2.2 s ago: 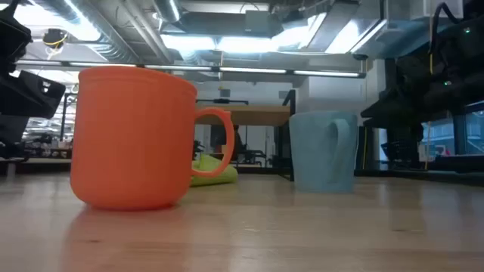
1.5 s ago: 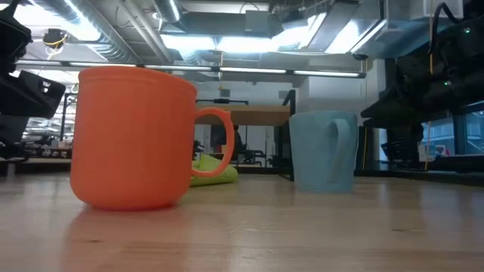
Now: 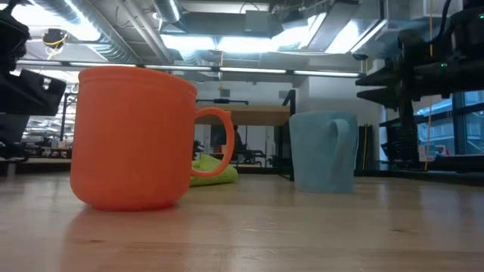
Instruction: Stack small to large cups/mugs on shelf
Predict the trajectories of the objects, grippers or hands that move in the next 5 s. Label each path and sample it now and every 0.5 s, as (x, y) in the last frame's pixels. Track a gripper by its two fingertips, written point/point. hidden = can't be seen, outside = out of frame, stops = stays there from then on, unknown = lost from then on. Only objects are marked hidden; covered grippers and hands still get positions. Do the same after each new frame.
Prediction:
robot's left gripper: (55, 111)/(43, 110) (66, 104)/(56, 110) (74, 17)/(64, 6) outside (110, 4)/outside outside (111, 26)/(108, 19) (104, 39)/(102, 34) (96, 41)/(93, 37) (94, 41)/(91, 37) (99, 43)/(96, 39)
robot's right gripper: (354, 86)/(355, 96) (354, 85)/(355, 96) (354, 83)/(355, 95) (356, 66)/(356, 78) (357, 57)/(356, 70) (350, 37)/(353, 47) (430, 53)/(436, 59) outside outside outside outside

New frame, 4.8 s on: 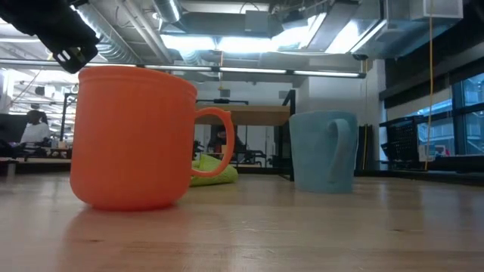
dark navy mug: hidden hidden hidden hidden hidden (257, 66) (259, 81) (261, 87) (265, 86) (262, 82) (257, 86)
robot's left gripper: (96, 42)/(93, 37) (106, 47)/(104, 43) (110, 49)/(109, 46) (112, 59)/(111, 56) (122, 71)/(121, 68) (126, 75)/(125, 73) (131, 72)/(130, 70) (136, 76)/(136, 73) (139, 72)/(139, 69) stops
robot's right gripper: outside outside outside (474, 75)/(477, 76) (320, 34)/(322, 35) (265, 62)/(267, 62) (267, 84)/(269, 85) (268, 76)/(271, 77) (275, 79)/(278, 80) (271, 77)/(273, 79) (268, 79)/(273, 82)

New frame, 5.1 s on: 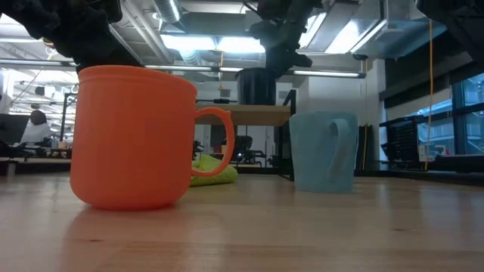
light blue mug: (324, 152) (324, 152) (324, 152) (324, 152) (324, 152) (325, 151) (327, 150) (328, 150) (292, 113) (245, 70) (211, 57)
robot's left gripper: (139, 72)/(139, 70) (139, 72)/(139, 70) (142, 68)/(142, 66) (136, 68)/(135, 65) (135, 70)/(134, 67) (135, 70)/(134, 67) (134, 71)/(134, 68) (135, 71)/(134, 69) (137, 72)/(136, 69) (141, 70)/(140, 67) (152, 30)/(152, 28)
robot's right gripper: (266, 79)/(271, 83) (285, 62)/(290, 64) (354, 75)/(360, 77) (350, 101)/(360, 107) (348, 115)/(359, 120) (342, 131)/(353, 136) (343, 137)/(345, 138) (343, 137)/(344, 138) (306, 101)/(308, 103) (255, 74)/(257, 75) (228, 57)/(229, 58)

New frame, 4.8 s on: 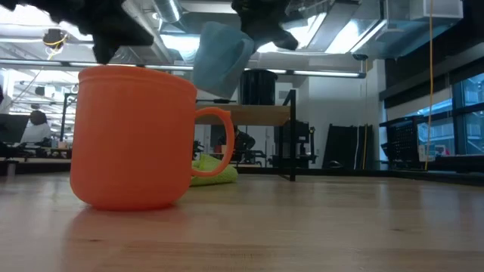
light blue mug: (222, 60) (195, 53) (194, 59) (192, 65) (194, 76) (194, 74) (198, 75) (200, 74) (200, 72) (203, 75) (205, 76)
robot's left gripper: (152, 43)/(152, 40) (162, 32)/(162, 31) (182, 53)/(183, 52) (188, 62)/(188, 61) (188, 74)/(188, 73) (191, 78)/(191, 77) (190, 82)/(190, 81) stops
robot's right gripper: (238, 58)/(240, 60) (214, 51)/(215, 52) (216, 60)/(217, 61) (209, 57)/(210, 58) (207, 79)/(209, 79) (205, 66)/(207, 68) (214, 74)/(216, 75) (209, 64)/(210, 65) (213, 67)/(214, 68) (217, 71)/(219, 72) (218, 72)/(220, 74)

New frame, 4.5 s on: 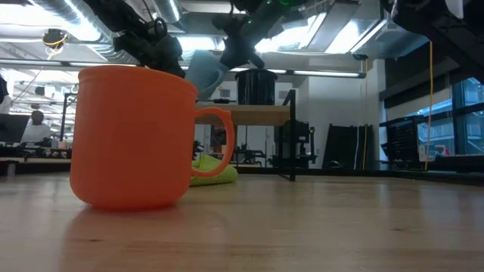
light blue mug: (203, 75) (205, 76) (206, 78) (207, 79) (205, 80) (204, 81) (203, 83) (202, 83) (201, 78) (199, 71) (201, 62)
robot's right gripper: (217, 71)/(219, 72) (218, 72)/(220, 74) (220, 74)/(222, 75) (220, 78)/(221, 79) (219, 77)/(220, 78) (218, 76)/(220, 77) (217, 81)/(219, 82) (216, 80)/(218, 81) (214, 73)/(216, 75) (208, 68)/(210, 70) (212, 41)/(214, 43)

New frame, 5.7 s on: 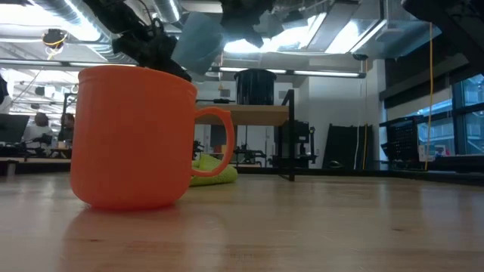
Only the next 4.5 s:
light blue mug: (200, 44) (207, 50) (184, 55) (150, 44) (151, 94) (175, 104) (200, 116) (221, 123) (221, 117) (220, 121)
robot's left gripper: (190, 80)/(190, 79) (185, 66)/(185, 65) (180, 37)/(180, 37) outside outside outside outside outside outside outside
robot's right gripper: (214, 44)/(215, 46) (220, 49)/(222, 51) (199, 54)/(201, 56) (171, 51)/(173, 54) (163, 87)/(165, 90) (177, 93)/(178, 95) (200, 104)/(200, 106) (221, 108)/(222, 109) (220, 104)/(221, 106) (224, 107)/(226, 109)

